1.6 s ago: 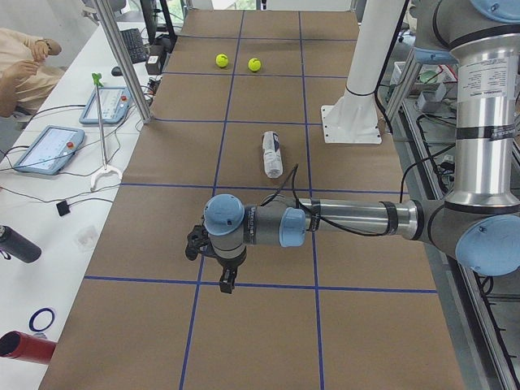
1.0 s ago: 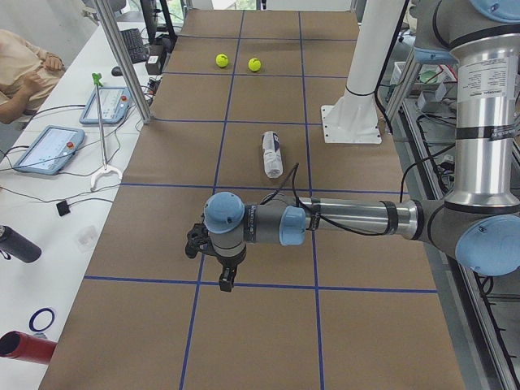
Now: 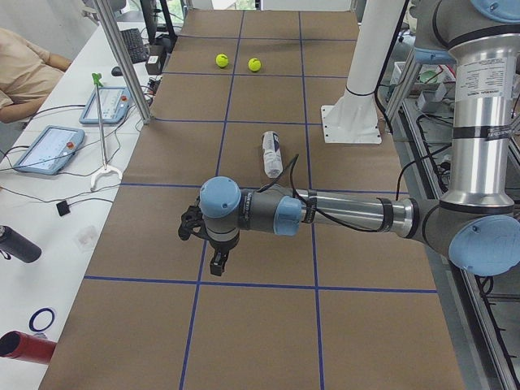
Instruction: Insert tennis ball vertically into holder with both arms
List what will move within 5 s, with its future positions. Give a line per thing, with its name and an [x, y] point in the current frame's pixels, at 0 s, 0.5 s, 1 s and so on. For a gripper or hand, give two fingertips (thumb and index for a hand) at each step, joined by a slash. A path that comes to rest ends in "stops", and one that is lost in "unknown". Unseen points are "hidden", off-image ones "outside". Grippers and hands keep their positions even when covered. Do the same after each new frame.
hand on the left: outside outside outside outside outside outside outside [94, 51]/[103, 54] [97, 55]/[106, 58] [100, 60]/[109, 63] [103, 65]/[112, 67]
robot's left gripper: [221, 269]/[231, 241] [196, 252]/[213, 228] [187, 236]/[207, 214] [181, 186]/[206, 174] [192, 147]/[217, 140] [225, 128]/[247, 122] [247, 120]/[268, 115] [250, 123]/[270, 120] [258, 129]/[277, 128] [260, 132]/[278, 131] [260, 135]/[279, 134]

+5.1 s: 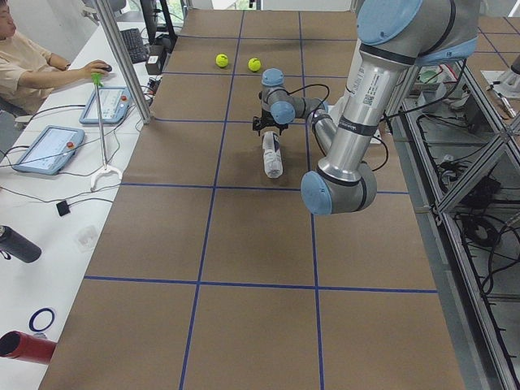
clear tennis ball can: [272, 154] [272, 154] [272, 154] [272, 154] [271, 150] [272, 138] [274, 114] [263, 100] [247, 87] [238, 87] [236, 98]
hand on the left: [104, 66]/[112, 68] [110, 66]/[118, 69] [115, 67]/[123, 70] stops
hand on the right: outside outside outside outside outside outside [63, 49]/[66, 55] [85, 45]/[90, 48] [115, 39]/[122, 39] [130, 36]/[138, 35] [130, 36]/[138, 34]
robot's left gripper: [260, 136]/[279, 135] [259, 139]/[278, 139] [260, 142]/[278, 141] [261, 143]/[277, 142] [260, 143]/[276, 142] [262, 117]/[277, 117] [261, 82]/[276, 80] [247, 58]/[262, 54] [235, 54]/[250, 49] [224, 73]/[239, 68] [223, 87]/[237, 82]

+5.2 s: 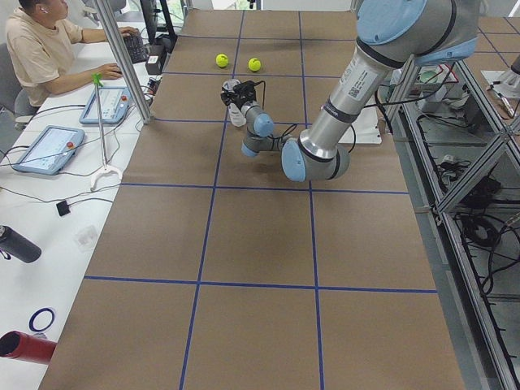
hand on the right: [130, 36]/[138, 34] [129, 36]/[136, 33] [128, 36]/[134, 32] [128, 36]/[135, 32] [128, 36]/[136, 33] [128, 40]/[135, 38] [128, 44]/[135, 43] [127, 48]/[134, 47] stops
robot's right gripper: [252, 10]/[250, 3] [252, 9]/[250, 3] [252, 9]/[250, 3] [252, 9]/[250, 3] [252, 9]/[250, 3] [252, 10]/[250, 3] [252, 13]/[250, 7] [249, 27]/[249, 21] [244, 48]/[246, 42] [248, 65]/[250, 57] [251, 67]/[252, 59]

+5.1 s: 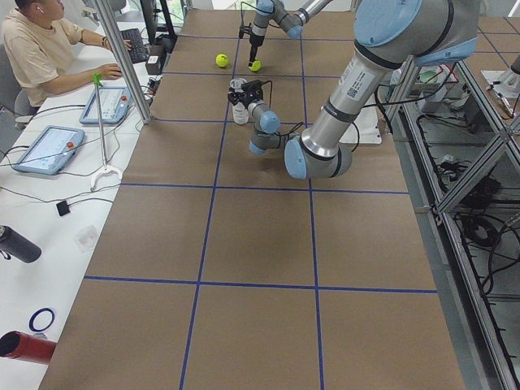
yellow tennis ball: [254, 64] [254, 64] [254, 64] [251, 63] [247, 60] [243, 57] [240, 57] [241, 64] [242, 73] [241, 90] [240, 107]
hand on the right: [127, 48]/[132, 47] [129, 41]/[136, 40] [130, 37]/[139, 35] stops
robot's right gripper: [251, 67]/[253, 58] [254, 70]/[254, 61] [255, 72]/[255, 64] [252, 70]/[252, 64] [244, 68]/[244, 61] [239, 62]/[241, 56] [239, 64]/[243, 59] [240, 75]/[245, 70] [240, 79]/[244, 73] [238, 79]/[245, 71] [237, 76]/[243, 68]

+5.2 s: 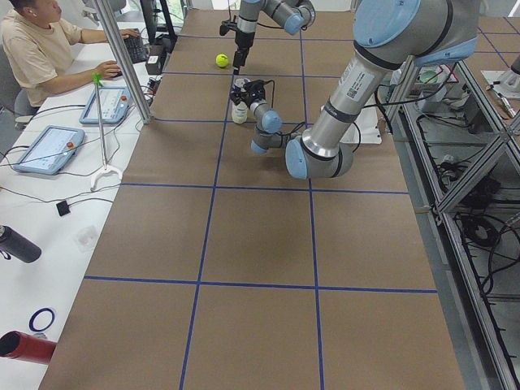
hand on the left: [114, 67]/[121, 69] [58, 39]/[64, 32] [39, 37]/[45, 28] [48, 54]/[55, 49] [57, 70]/[64, 69] [62, 79]/[69, 80] outside outside outside outside outside
hand on the right: [130, 37]/[139, 36] [124, 36]/[130, 32] [112, 41]/[117, 37] [96, 51]/[102, 48] [81, 62]/[88, 59] [72, 67]/[80, 65] stops
robot's right gripper: [233, 70]/[239, 62] [226, 60]/[230, 52] [222, 51]/[225, 42] [214, 49]/[215, 40] [215, 54]/[215, 45] [224, 60]/[223, 51] [226, 66]/[225, 57] [225, 67]/[224, 60] [221, 64]/[221, 58] [224, 57]/[226, 52] [231, 63]/[234, 58]

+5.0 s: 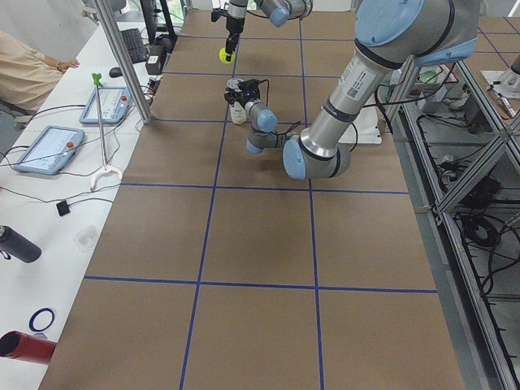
yellow tennis ball: [227, 55] [235, 63] [235, 68] [235, 75] [236, 93] [236, 102] stops
robot's left gripper: [228, 89]/[245, 84] [228, 89]/[245, 84] [228, 90]/[245, 85] [228, 90]/[245, 85] [228, 89]/[245, 84] [228, 87]/[245, 82] [229, 80]/[246, 75] [222, 75]/[240, 70] [207, 78]/[226, 73] [186, 89]/[206, 85] [160, 112]/[181, 105]
robot's right gripper: [230, 63]/[234, 58] [236, 69]/[240, 64] [237, 74]/[241, 68] [236, 74]/[241, 66] [236, 73]/[242, 66] [232, 68]/[237, 60] [220, 47]/[223, 40] [217, 30]/[218, 22] [226, 20]/[225, 11] [241, 9]/[239, 1] [252, 7]/outside

